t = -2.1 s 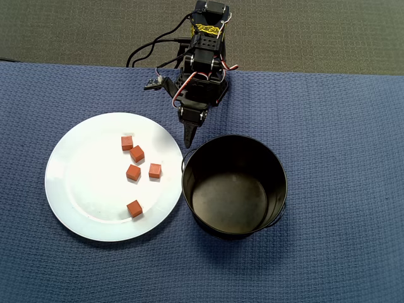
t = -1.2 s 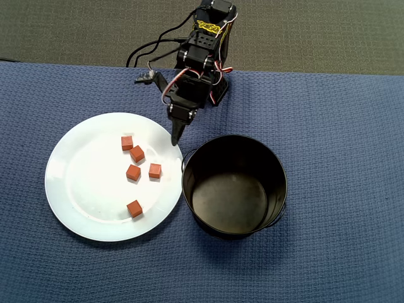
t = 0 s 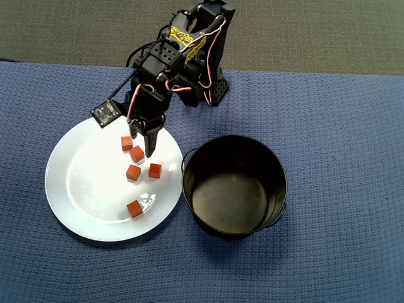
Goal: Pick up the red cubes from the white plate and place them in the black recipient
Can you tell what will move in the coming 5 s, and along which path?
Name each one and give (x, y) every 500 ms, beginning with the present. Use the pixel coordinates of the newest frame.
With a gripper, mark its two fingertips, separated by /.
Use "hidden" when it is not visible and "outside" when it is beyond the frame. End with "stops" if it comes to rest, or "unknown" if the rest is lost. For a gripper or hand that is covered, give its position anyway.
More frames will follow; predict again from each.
red cube: (133, 172) (133, 172) (133, 172) (133, 172) (133, 172) (134, 174) (176, 178) (248, 192) (261, 203) (259, 210) (259, 210)
gripper: (134, 143)/(142, 153) (123, 149)/(136, 158) (122, 160)/(136, 167) (125, 172)/(142, 180) (129, 174)/(145, 181) (132, 178)/(134, 179) (157, 158)/(158, 160) (245, 173)/(256, 180) (170, 154)/(187, 171) (131, 158)/(125, 168) (157, 158)/(150, 172)

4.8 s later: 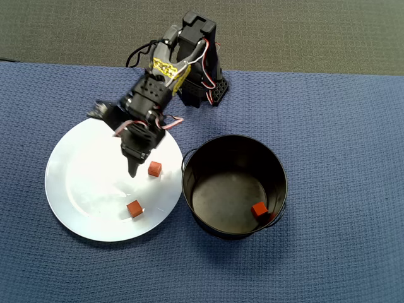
red cube: (155, 169) (155, 169) (155, 169) (160, 163) (164, 157) (177, 159) (201, 171) (225, 184) (240, 191) stops
gripper: (149, 159)/(141, 171) (159, 158)/(154, 174) (157, 159)/(154, 175) (155, 161)/(153, 175) (152, 161)/(152, 163) (188, 154)/(188, 156) (203, 157)/(211, 180) (128, 183)/(136, 202) (123, 199)/(130, 213) (130, 204)/(135, 214) (140, 205)/(145, 215)

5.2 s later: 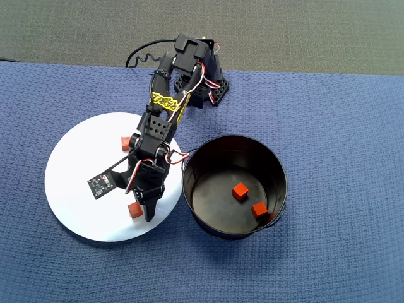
red cube: (240, 191) (240, 191) (240, 191) (240, 191) (245, 192) (253, 193) stops
red cube: (135, 210) (135, 210) (133, 207) (155, 185) (195, 174) (201, 196) stops
gripper: (140, 205)/(145, 215) (136, 207)/(141, 217) (134, 206)/(135, 208) (137, 175)/(137, 176) (225, 159)/(238, 170) (141, 150)/(141, 164) (123, 150)/(126, 165) (115, 159)/(121, 174) (115, 157)/(123, 173) (122, 158)/(130, 174) (126, 156)/(133, 172)

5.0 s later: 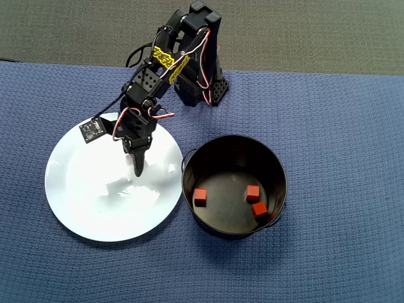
red cube: hidden hidden (137, 155) (134, 154) (130, 153) (160, 164) (224, 175) (236, 177) stops
gripper: (126, 156)/(133, 172) (131, 156)/(137, 170) (133, 155)/(137, 164) (134, 155)/(135, 158) (129, 154)/(129, 156) (171, 168)/(171, 169) (217, 167)/(233, 192) (149, 136)/(141, 151) (152, 124)/(145, 141) (146, 124)/(141, 140) (135, 127)/(132, 139)

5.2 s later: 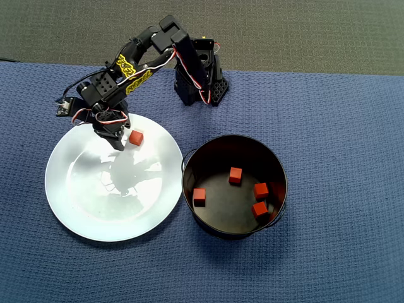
red cube: (136, 138) (136, 138) (136, 136) (144, 140) (182, 167) (219, 194) (249, 215) stops
gripper: (131, 129)/(128, 141) (138, 128)/(135, 140) (142, 129)/(141, 136) (140, 131)/(139, 133) (137, 131)/(136, 133) (208, 159)/(208, 163) (181, 138)/(181, 149) (182, 141)/(182, 150) (195, 141)/(197, 150) stops

